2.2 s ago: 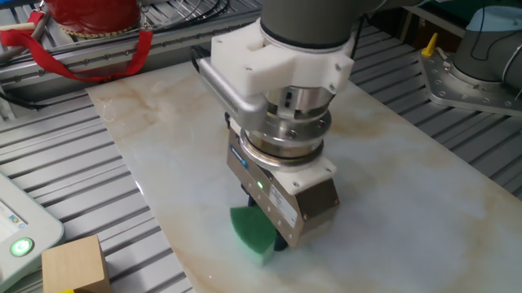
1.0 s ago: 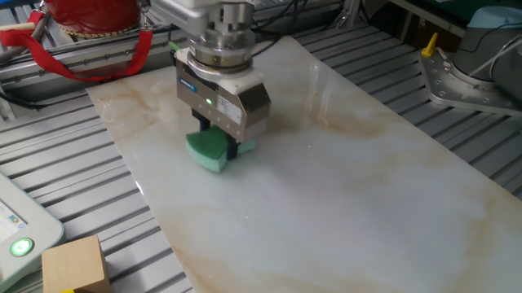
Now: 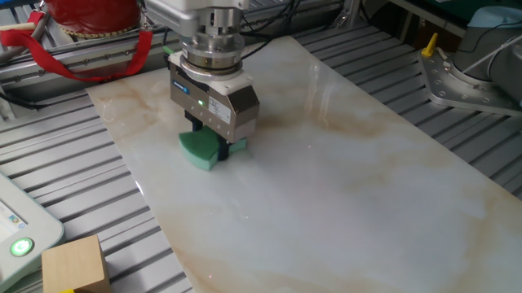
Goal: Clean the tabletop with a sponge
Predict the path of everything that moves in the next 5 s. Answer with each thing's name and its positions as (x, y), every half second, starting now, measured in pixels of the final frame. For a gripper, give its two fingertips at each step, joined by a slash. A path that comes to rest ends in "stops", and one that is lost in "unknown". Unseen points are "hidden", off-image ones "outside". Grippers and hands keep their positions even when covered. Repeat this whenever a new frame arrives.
green sponge: (211, 146) (213, 150) (215, 155) (218, 160) (221, 165) (227, 172) (232, 179) (239, 188) (242, 195) (248, 206) (254, 218)
gripper: (212, 145)/(209, 143) (216, 151)/(213, 149) (218, 155)/(215, 153) (220, 158)/(217, 156) (223, 163)/(220, 161) (229, 169)/(226, 166) (235, 177)/(232, 174) (241, 184)/(238, 181) (245, 191)/(242, 188) (248, 202)/(246, 198) (255, 211)/(252, 207)

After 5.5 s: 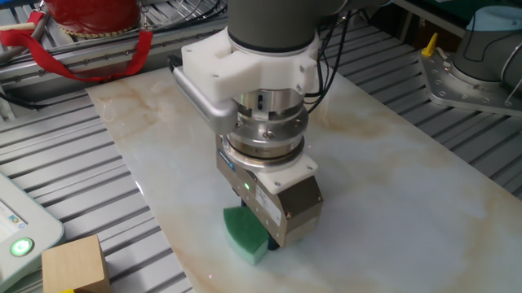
green sponge: (259, 230) (259, 226) (246, 200) (218, 168) (212, 154) (210, 153) (208, 151) (205, 146) (205, 143) (203, 141) (202, 139)
gripper: (263, 223)/(260, 219) (265, 220)/(262, 216) (246, 189)/(243, 185) (222, 164)/(218, 161) (214, 149)/(211, 146) (217, 147)/(214, 144) (208, 150)/(205, 147) (206, 143)/(202, 141) (205, 141)/(202, 139) (203, 139)/(200, 136) (202, 137)/(199, 134)

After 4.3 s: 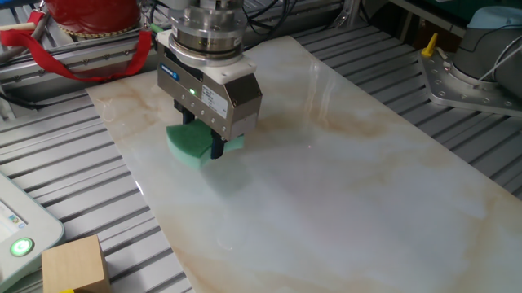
green sponge: (204, 142) (202, 139) (201, 138) (198, 134) (190, 125) (183, 128) (180, 137) (175, 152) (175, 166) (178, 179) (182, 187)
gripper: (204, 141)/(201, 138) (202, 137)/(199, 134) (201, 136)/(198, 134) (198, 132)/(195, 130) (190, 123)/(187, 121) (183, 127)/(180, 125) (183, 136)/(180, 134) (175, 152)/(173, 150) (177, 165)/(174, 163) (180, 176)/(177, 174) (183, 184)/(180, 181)

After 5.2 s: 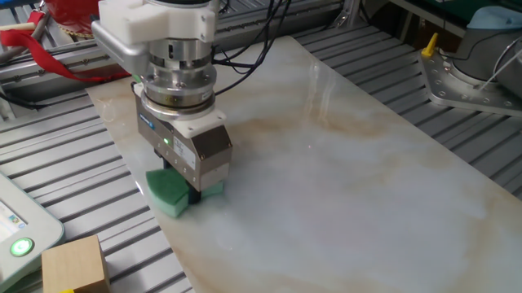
green sponge: (183, 189) (185, 191) (188, 193) (190, 195) (193, 200) (199, 206) (204, 211) (207, 214) (212, 218) (217, 224) (223, 230)
gripper: (184, 185)/(181, 182) (185, 189)/(183, 186) (188, 189)/(185, 187) (192, 192)/(190, 189) (196, 196)/(193, 193) (202, 202)/(199, 199) (206, 206)/(204, 203) (211, 210)/(208, 207) (215, 213)/(212, 210) (219, 217)/(217, 214) (225, 223)/(223, 219)

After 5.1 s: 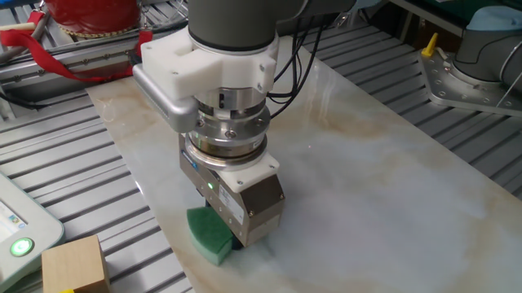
green sponge: (224, 231) (218, 223) (212, 216) (207, 201) (200, 180) (192, 173) (187, 175) (186, 182) (185, 186) (186, 189) (187, 191)
gripper: (227, 224)/(224, 221) (227, 224)/(225, 221) (218, 212)/(215, 208) (206, 188)/(203, 185) (201, 175)/(198, 173) (194, 168)/(191, 166) (184, 172)/(181, 169) (184, 178)/(181, 175) (187, 184)/(184, 182) (188, 186)/(185, 184) (189, 189)/(187, 186)

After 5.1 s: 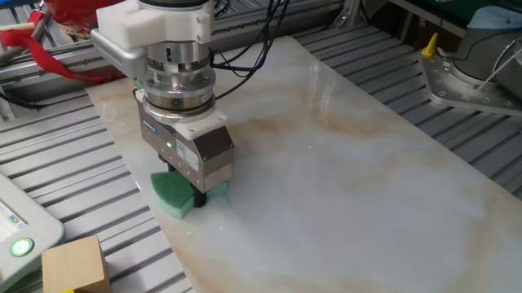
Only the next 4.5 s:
green sponge: (188, 191) (188, 193) (189, 197) (191, 201) (194, 207) (198, 213) (201, 218) (205, 223) (208, 226) (209, 228)
gripper: (190, 190)/(187, 187) (191, 191)/(188, 188) (191, 194)/(188, 191) (192, 198)/(190, 195) (196, 203)/(194, 200) (200, 208)/(198, 205) (205, 213)/(202, 210) (209, 218)/(206, 215) (211, 222)/(209, 218) (214, 226)/(211, 223)

